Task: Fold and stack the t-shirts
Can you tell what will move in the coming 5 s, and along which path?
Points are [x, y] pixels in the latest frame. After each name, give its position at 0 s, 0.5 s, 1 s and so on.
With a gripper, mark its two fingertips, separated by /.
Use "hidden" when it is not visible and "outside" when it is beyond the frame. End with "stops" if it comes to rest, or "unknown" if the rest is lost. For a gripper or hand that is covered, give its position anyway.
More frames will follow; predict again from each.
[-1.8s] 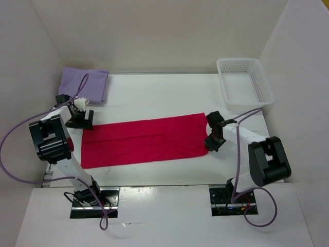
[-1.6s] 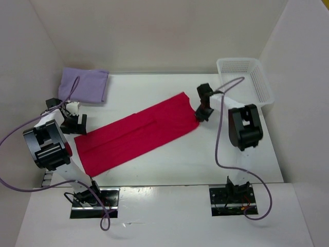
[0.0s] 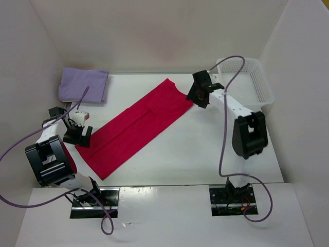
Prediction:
red t-shirt: [134, 129] [134, 129] [140, 123] [142, 121] [142, 121] [142, 121] [142, 121] [143, 122] [154, 129] [159, 132] [159, 132]
robot's left gripper: [74, 143]/[89, 146] [73, 148]/[88, 152] [91, 137]/[102, 145] [94, 140]/[105, 150] [87, 130]/[101, 138] [87, 130]/[101, 137] [87, 130]/[102, 137] [88, 130]/[102, 137] [111, 129]/[121, 142] [135, 150]/[132, 168] [130, 158]/[118, 170]
robot's right gripper: [189, 101]/[199, 105] [187, 104]/[193, 106] [180, 81]/[188, 83] [181, 71]/[197, 73] [159, 141]/[176, 143] [137, 167]/[145, 167] [127, 170]/[135, 170] [135, 170]/[135, 170] [171, 180]/[171, 180] [178, 176]/[187, 179] [182, 178]/[190, 182]

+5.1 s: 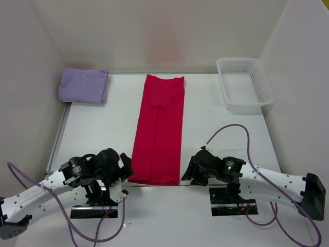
red t-shirt: [159, 132] [159, 132] [159, 132] [159, 132] [159, 132] [159, 132] [159, 132] [160, 124] [161, 112] stops
robot's left gripper: [131, 161]/[118, 172] [135, 174]/[123, 176] [133, 177]/[125, 177] [136, 176]/[135, 176] [138, 176]/[138, 176] [138, 175]/[138, 175] [138, 175]/[138, 175] [144, 159]/[144, 159] [143, 116]/[143, 116] [145, 111]/[145, 111] [143, 115]/[143, 116]
robot's right gripper: [182, 179]/[190, 182] [178, 177]/[188, 181] [175, 179]/[186, 182] [173, 180]/[184, 183] [170, 174]/[180, 177] [173, 177]/[180, 180] [176, 182]/[177, 182] [175, 166]/[175, 166] [174, 125]/[174, 125] [178, 122]/[178, 122] [183, 111]/[186, 112]

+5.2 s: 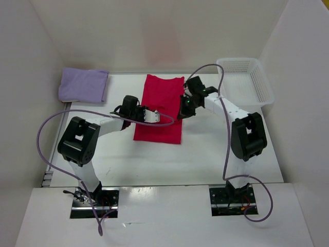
red t-shirt: [161, 111] [161, 111] [161, 111] [161, 111] [161, 111] [161, 111] [161, 111] [161, 112] [161, 129] [161, 144] [160, 142]
robot's left gripper: [141, 110]/[142, 114] [137, 106]/[139, 113] [125, 106]/[130, 112] [124, 107]/[128, 114] [134, 128]/[131, 142] [137, 132]/[134, 144] [138, 137]/[137, 138] [139, 139]/[139, 139] [136, 154]/[136, 154] [139, 160]/[139, 160] [136, 131]/[136, 131]
robot's right gripper: [177, 119]/[177, 119] [167, 129]/[167, 129] [163, 127]/[163, 127] [163, 108]/[163, 108] [173, 108]/[182, 108] [176, 137]/[186, 139] [171, 139]/[181, 142] [177, 143]/[177, 143] [181, 158]/[181, 158] [180, 170]/[180, 170] [181, 142]/[181, 142]

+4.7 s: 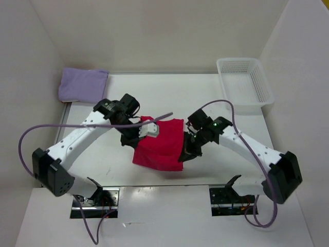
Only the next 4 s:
red t-shirt: [160, 144] [160, 140] [161, 136] [160, 133] [160, 133] [160, 133] [162, 133] [165, 134] [159, 130]
robot's left gripper: [137, 148]/[137, 148] [138, 124]/[138, 124] [141, 119]/[141, 119] [139, 115]/[141, 117] [134, 100]/[142, 107] [143, 113]/[149, 122] [136, 128]/[144, 133] [147, 133]/[148, 134] [142, 124]/[142, 124]
robot's right gripper: [179, 161]/[179, 161] [181, 138]/[181, 138] [181, 128]/[182, 129] [186, 104]/[187, 104] [175, 124]/[175, 124] [183, 118]/[183, 118] [184, 112]/[185, 113] [191, 111]/[192, 112] [201, 109]/[203, 110]

